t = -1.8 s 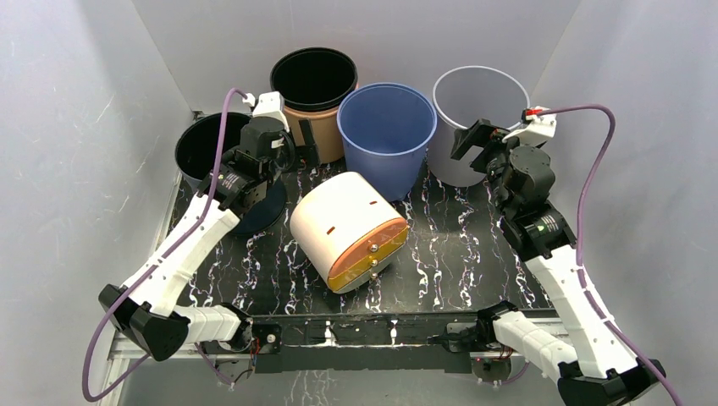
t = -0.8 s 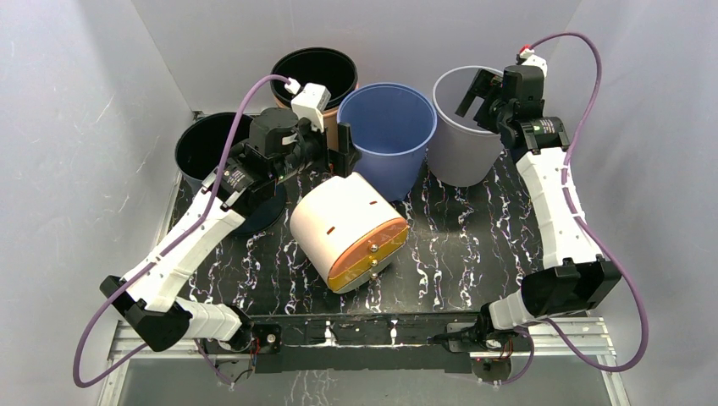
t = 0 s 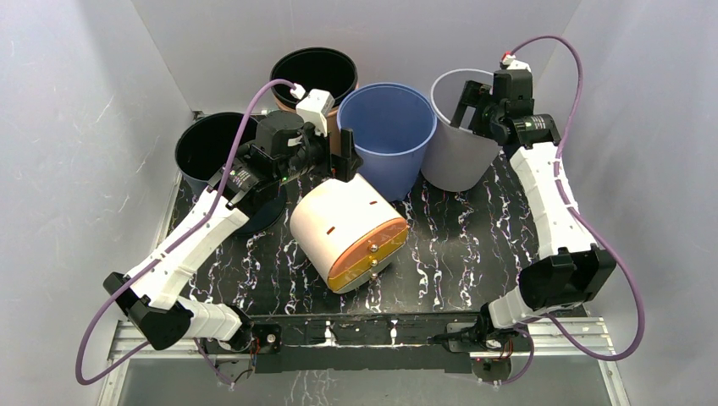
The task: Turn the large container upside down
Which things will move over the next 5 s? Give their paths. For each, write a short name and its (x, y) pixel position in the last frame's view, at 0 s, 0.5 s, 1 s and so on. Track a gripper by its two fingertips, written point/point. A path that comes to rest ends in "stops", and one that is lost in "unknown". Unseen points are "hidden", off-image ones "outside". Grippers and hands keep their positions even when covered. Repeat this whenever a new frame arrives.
large light grey bucket: (470, 128) (472, 129) (490, 136) (512, 144) (518, 146) (513, 142) (491, 132) (480, 144) (480, 167) stops
robot's left gripper: (329, 150)/(362, 160) (328, 154)/(360, 163) (322, 157)/(355, 165) (326, 158)/(359, 166) (324, 162)/(356, 170) (323, 164)/(355, 171) (317, 162)/(351, 167) (316, 163)/(349, 168) (326, 166)/(357, 174) (364, 149)/(392, 159) (415, 179)/(438, 192)
robot's right gripper: (455, 118)/(489, 127) (426, 73)/(455, 81) (440, 95)/(454, 99) (476, 103)/(487, 107) (470, 108)/(486, 113) (471, 115)/(473, 116) (468, 85)/(470, 86) (483, 131)/(490, 141) (488, 156)/(499, 169) (485, 165)/(504, 187) (484, 170)/(504, 190)

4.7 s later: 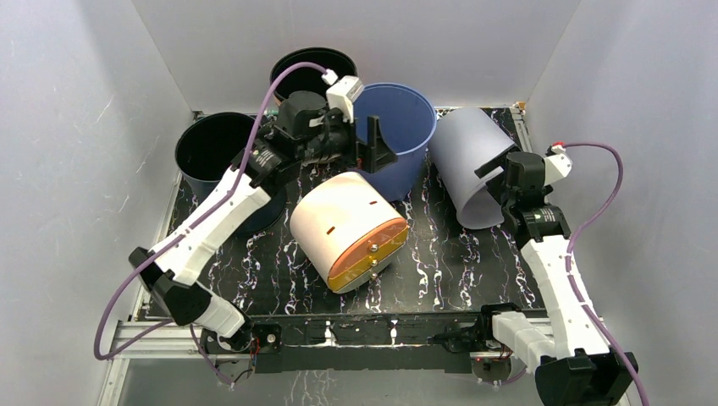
large light grey bucket: (479, 168) (487, 167) (497, 164) (505, 162) (495, 162) (475, 173) (470, 177) (472, 174) (472, 169) (473, 140) (476, 137)
blue bucket: (386, 138) (386, 138) (385, 135) (387, 117) (388, 110) stops
tan bucket with black liner: (314, 103) (314, 103) (314, 102) (310, 93) stops
robot's left gripper: (370, 147)/(397, 157) (417, 180)/(440, 193) (435, 173)/(459, 188) (404, 157)/(429, 168) (402, 159)/(425, 166) (405, 153)/(427, 160) (420, 171)/(442, 179) (418, 175)/(440, 183) (417, 174)/(439, 183) (417, 177)/(439, 185) (415, 182)/(437, 190)
robot's right gripper: (485, 167)/(504, 188) (483, 170)/(504, 190) (487, 180)/(497, 189) (492, 175)/(493, 176) (478, 159)/(479, 161) (465, 191)/(468, 195) (467, 186)/(479, 206) (474, 178)/(475, 184) (478, 165)/(478, 166) (483, 151)/(483, 151) (488, 181)/(487, 181)

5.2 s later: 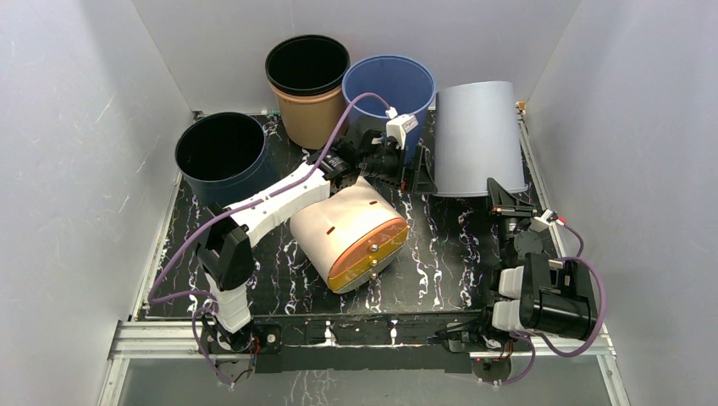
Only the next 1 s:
large light grey bucket: (478, 140) (475, 164) (476, 165)

